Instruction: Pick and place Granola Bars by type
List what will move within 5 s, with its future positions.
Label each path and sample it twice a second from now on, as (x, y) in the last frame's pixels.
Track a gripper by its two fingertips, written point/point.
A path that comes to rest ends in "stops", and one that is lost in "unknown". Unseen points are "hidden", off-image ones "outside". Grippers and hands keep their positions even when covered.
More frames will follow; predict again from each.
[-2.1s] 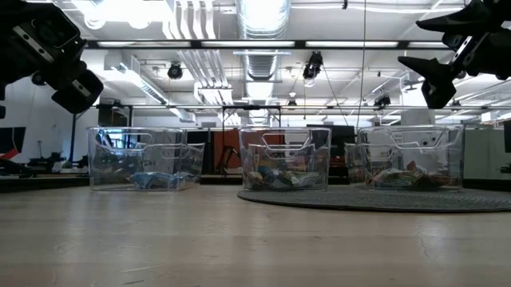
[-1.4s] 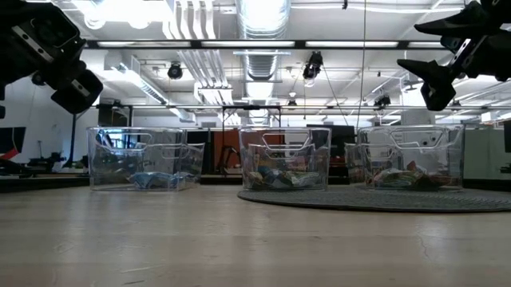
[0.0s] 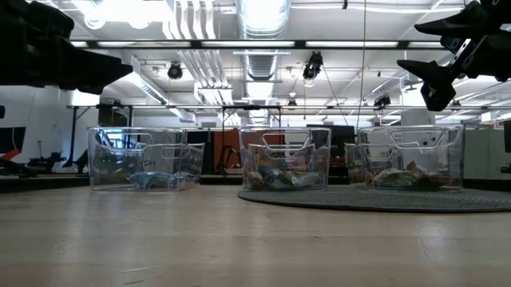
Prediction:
robot's right gripper: (414, 32)/(398, 62) (414, 32)/(398, 62) (414, 32)/(398, 62) (413, 32)/(399, 62) (436, 13)/(410, 33) (442, 19)/(413, 41) stops

